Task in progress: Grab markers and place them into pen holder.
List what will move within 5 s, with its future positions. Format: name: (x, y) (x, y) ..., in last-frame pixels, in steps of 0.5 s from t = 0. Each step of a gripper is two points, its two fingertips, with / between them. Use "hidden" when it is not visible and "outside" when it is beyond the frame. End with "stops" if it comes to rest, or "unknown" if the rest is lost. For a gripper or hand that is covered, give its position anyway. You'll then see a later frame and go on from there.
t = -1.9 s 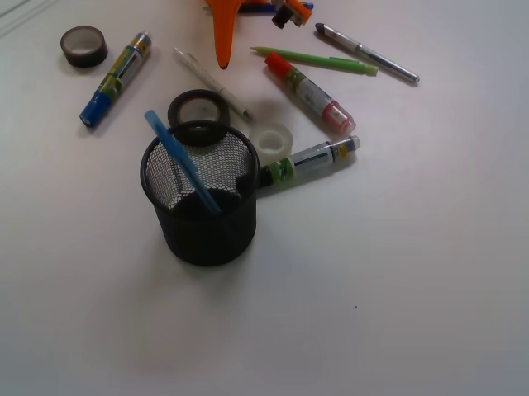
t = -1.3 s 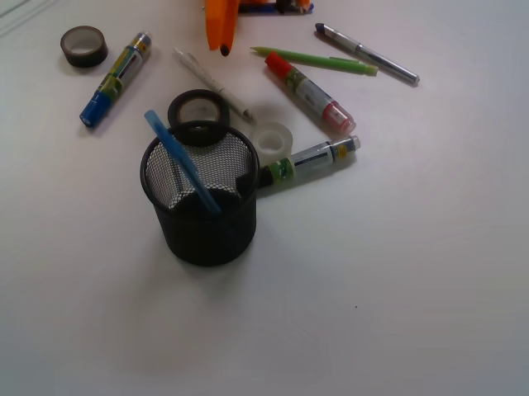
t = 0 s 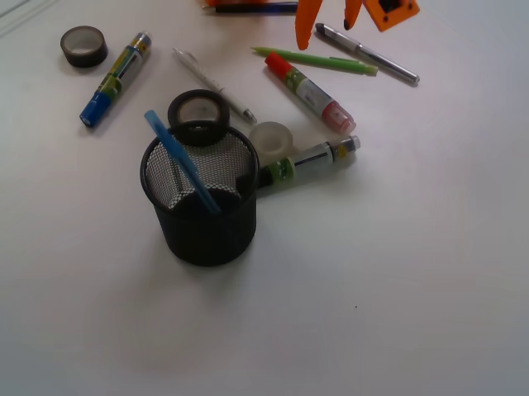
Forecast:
red marker: (310, 93) (310, 93) (310, 93) (324, 91) (371, 52) (276, 76) (197, 122) (204, 176) (213, 180) (222, 184) (222, 185)
light blue pen: (192, 174) (192, 174) (192, 174) (192, 174) (192, 174) (192, 174) (192, 174) (201, 169) (200, 166) stops
orange gripper: (302, 49)/(347, 28) (300, 72)/(339, 52) (299, 96)/(331, 75) (314, 104)/(337, 85) (354, 74)/(383, 61) (251, 99)/(294, 97) (170, 141)/(218, 143) (162, 138)/(239, 145) (226, 123)/(274, 110) (291, 107)/(309, 76) (313, 153)/(324, 118)

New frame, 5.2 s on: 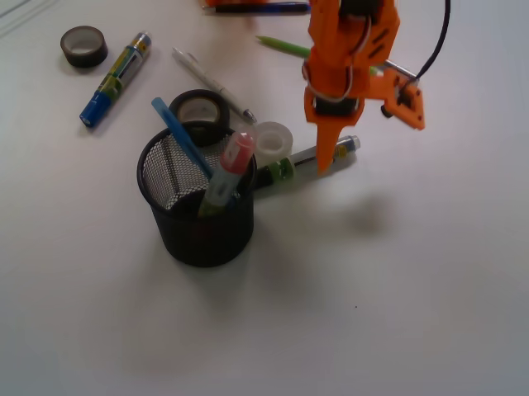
red marker: (222, 185) (222, 185) (222, 185) (222, 185) (222, 185) (222, 185) (222, 185) (222, 185) (220, 166) (199, 164) (193, 164)
black marker: (299, 164) (299, 165) (313, 152) (354, 69) (321, 74) (268, 104) (215, 135) (188, 141) (199, 184) (197, 198) (196, 199)
light blue pen: (200, 163) (200, 163) (200, 163) (200, 163) (200, 163) (200, 163) (200, 163) (200, 163) (205, 151) (183, 174) (177, 181)
white pen: (214, 85) (214, 85) (202, 72) stops
clear tape roll: (271, 143) (271, 143) (266, 115) (264, 109) stops
orange gripper: (322, 172)/(330, 135) (317, 177)/(324, 144) (330, 167)/(335, 142) (360, 78)/(381, 60) (317, 78)/(349, 66) (254, 106)/(296, 98) (191, 133)/(242, 130) (163, 140)/(213, 140) (111, 119)/(182, 124) outside outside

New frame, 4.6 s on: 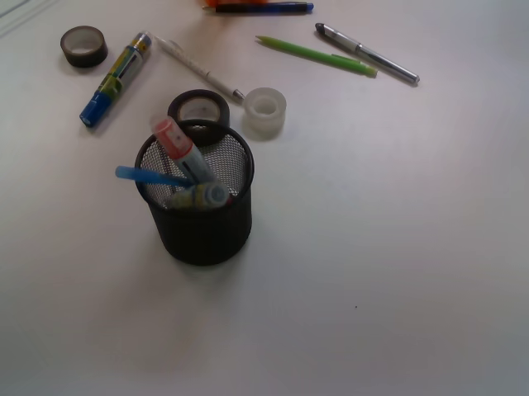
black marker: (196, 199) (196, 199) (196, 199) (196, 199) (196, 199) (196, 199) (196, 199) (196, 199) (196, 199) (194, 199) (185, 202)
blue marker: (116, 79) (116, 79) (116, 79) (116, 79) (118, 81) (116, 80) (123, 78) (161, 87) (199, 95) (214, 142) (215, 189)
orange gripper: outside outside (51, 37)/(106, 64) (88, 58)/(136, 77) (103, 73)/(144, 87) (102, 84)/(131, 95) (106, 86)/(135, 92) (141, 94)/(176, 94) (176, 101)/(217, 96) (196, 104)/(228, 102) (205, 44)/(214, 48)

